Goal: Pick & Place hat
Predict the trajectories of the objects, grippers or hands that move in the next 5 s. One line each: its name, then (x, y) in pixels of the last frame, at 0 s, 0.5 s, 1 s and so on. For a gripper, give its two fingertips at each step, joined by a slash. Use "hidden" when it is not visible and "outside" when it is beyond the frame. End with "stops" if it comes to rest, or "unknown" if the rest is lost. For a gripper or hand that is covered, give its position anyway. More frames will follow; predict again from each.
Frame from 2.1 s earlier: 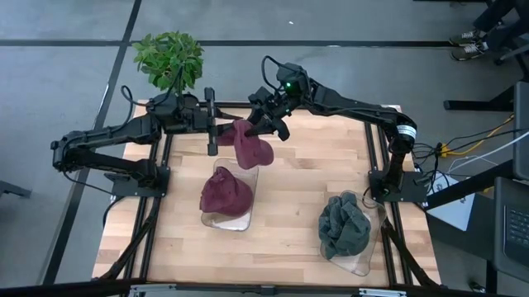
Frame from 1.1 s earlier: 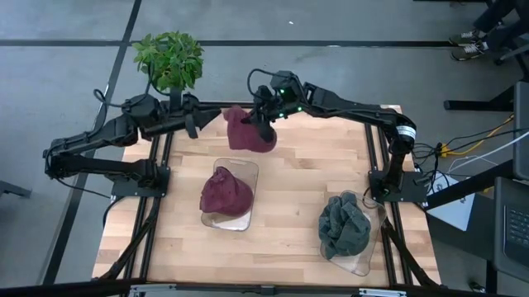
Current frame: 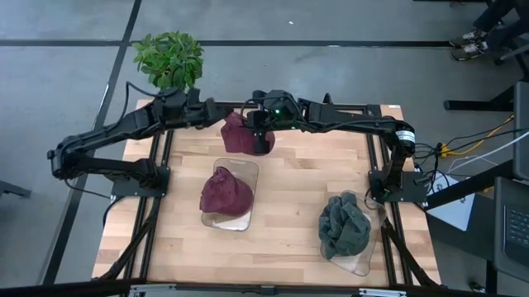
maroon knit hat: (246, 135) (245, 137) (242, 136) (228, 139) (225, 161) (228, 179) (227, 188) stops
robot's left gripper: (228, 115)/(233, 110) (237, 120)/(242, 117) (237, 119)/(237, 119) (225, 118)/(225, 119) (224, 141)/(223, 142) (229, 161)/(229, 162) (230, 176)/(231, 176) (237, 180)/(238, 181) (227, 180)/(228, 181) (214, 176)/(218, 183) (216, 174)/(223, 185)
robot's right gripper: (239, 125)/(239, 124) (239, 125)/(239, 124) (239, 126)/(239, 123) (241, 138)/(241, 128) (252, 138)/(251, 128) (259, 130)/(261, 122) (266, 144)/(269, 134) (263, 167)/(266, 157) (253, 179)/(255, 170) stops

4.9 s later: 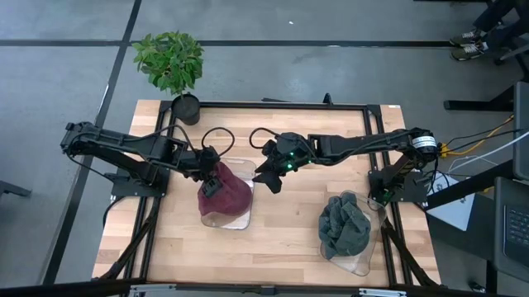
robot's left gripper: (215, 174)/(222, 185) (225, 171)/(229, 183) (219, 158)/(219, 173) (211, 142)/(211, 157) (210, 140)/(211, 152) (210, 141)/(211, 151) (207, 141)/(209, 150) (212, 150)/(213, 161) (207, 158)/(203, 172) (210, 176)/(205, 191) (211, 173)/(206, 188)
robot's right gripper: (253, 180)/(255, 172) (250, 178)/(254, 171) (264, 177)/(263, 167) (305, 172)/(303, 161) (321, 157)/(322, 146) (328, 164)/(328, 153) stops

